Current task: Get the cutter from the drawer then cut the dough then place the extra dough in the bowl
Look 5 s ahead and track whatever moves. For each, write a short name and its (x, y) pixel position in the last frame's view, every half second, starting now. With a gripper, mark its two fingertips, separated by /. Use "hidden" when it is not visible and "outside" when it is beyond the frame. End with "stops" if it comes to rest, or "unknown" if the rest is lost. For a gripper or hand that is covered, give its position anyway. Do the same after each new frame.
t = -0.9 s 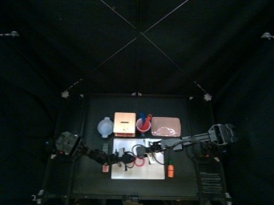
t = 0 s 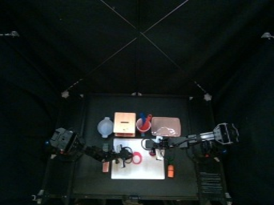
pink dough ring: (137, 158) (136, 158) (135, 158) (135, 158) (135, 158) (135, 157) (135, 157) (130, 153) (118, 136) (108, 125) (105, 127)
left gripper: (134, 155)/(133, 156) (133, 154)/(133, 155) (133, 153)/(132, 155) (134, 156)/(133, 158) (136, 156)/(135, 158) (137, 156)/(136, 157) (137, 155)/(136, 157) (130, 149)/(129, 151) (116, 131)/(116, 133) (105, 121)/(106, 123) (102, 123)/(103, 125)

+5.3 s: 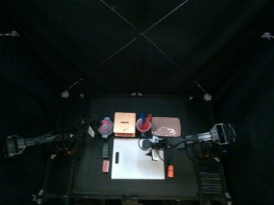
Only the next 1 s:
left gripper: (102, 123)/(103, 125) (104, 123)/(104, 125) (107, 124)/(102, 132)

